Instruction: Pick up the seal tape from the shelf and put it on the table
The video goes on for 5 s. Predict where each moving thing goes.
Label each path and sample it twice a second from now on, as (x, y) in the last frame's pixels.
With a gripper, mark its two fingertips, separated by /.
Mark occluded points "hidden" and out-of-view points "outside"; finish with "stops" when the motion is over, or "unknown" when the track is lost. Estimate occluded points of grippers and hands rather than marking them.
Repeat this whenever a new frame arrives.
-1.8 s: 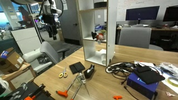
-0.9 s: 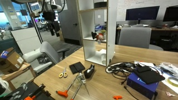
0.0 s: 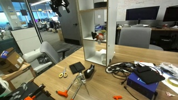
gripper: (69, 12)/(61, 16) (75, 4)/(66, 9) outside/(75, 7) (91, 3)/(84, 10) outside/(88, 6) (95, 1)/(89, 9) (99, 2)/(93, 9) (104, 2)/(98, 9) (104, 3)/(100, 8) (102, 4)/(99, 7) (99, 4)/(97, 6)

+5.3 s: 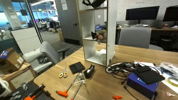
black tape roll: (98, 2) (94, 6) (89, 13) (90, 33) (91, 53) (93, 68) (96, 78) (97, 84) (98, 89) (100, 91) (100, 91)
gripper: (97, 5)/(95, 6) (91, 9)/(89, 10) (85, 15)/(83, 17) (85, 32)/(83, 33) (87, 52)/(85, 52) (91, 67)/(89, 65) (92, 76)/(91, 75) (93, 82)/(92, 81) (96, 85)/(95, 83) (99, 86)/(96, 80) (98, 75)/(93, 68)

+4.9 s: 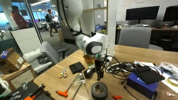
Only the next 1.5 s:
gripper: (99, 80)/(94, 73) (94, 59)/(88, 54) (79, 40)/(72, 36) (61, 29)/(52, 27)

